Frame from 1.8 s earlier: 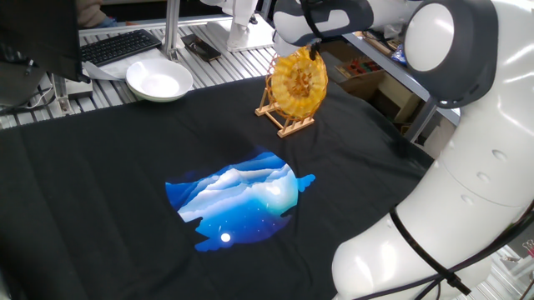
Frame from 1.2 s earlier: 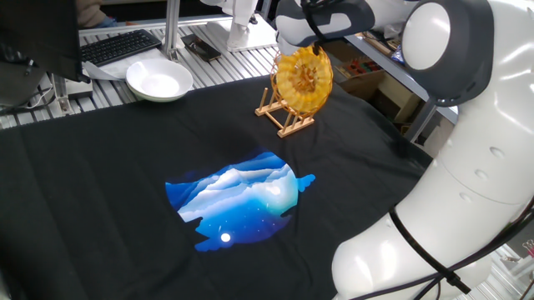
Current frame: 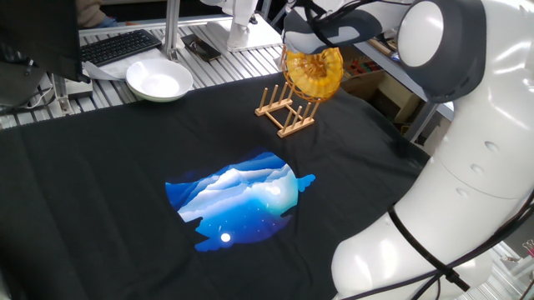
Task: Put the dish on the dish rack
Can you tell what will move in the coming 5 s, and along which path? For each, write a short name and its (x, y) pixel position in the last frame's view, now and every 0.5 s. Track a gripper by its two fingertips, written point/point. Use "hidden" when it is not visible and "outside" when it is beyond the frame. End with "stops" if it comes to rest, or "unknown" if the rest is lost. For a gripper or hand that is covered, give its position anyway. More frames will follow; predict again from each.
yellow woven dish: (312, 70) (310, 71) (307, 71) (305, 73) (303, 75) (302, 77) (299, 80) (296, 83) (295, 84) stops
gripper: (325, 38)/(325, 39) (324, 39)/(323, 40) (320, 40)/(319, 41) (317, 44)/(316, 44) (316, 47)/(315, 47) (314, 50)/(313, 51) (311, 53)/(311, 54) (308, 56)/(307, 57) (305, 58)/(305, 58) (303, 62)/(302, 63) (302, 63)/(301, 64)

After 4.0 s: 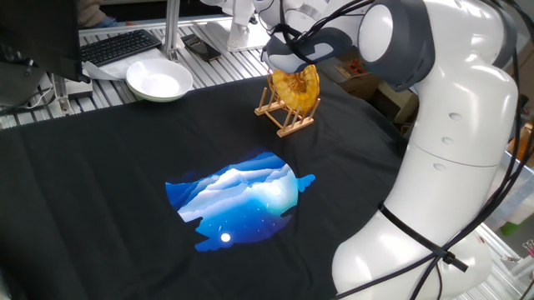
gripper: (305, 58)/(305, 58) (303, 62)/(302, 63) (302, 63)/(301, 64) (301, 64)/(300, 65) (301, 64)/(300, 65) (301, 64)/(300, 65) (311, 56)/(290, 73) (310, 59)/(287, 74) stops

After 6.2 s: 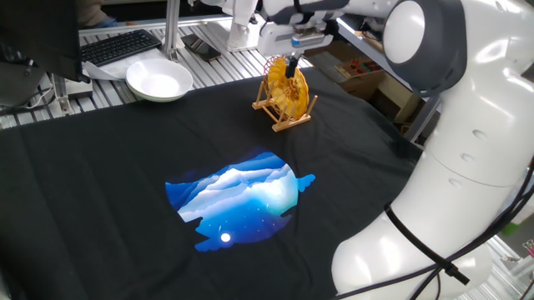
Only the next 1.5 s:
gripper: (290, 77)/(290, 77) (282, 81)/(282, 81) (268, 90)/(268, 90) (263, 99)/(263, 99)

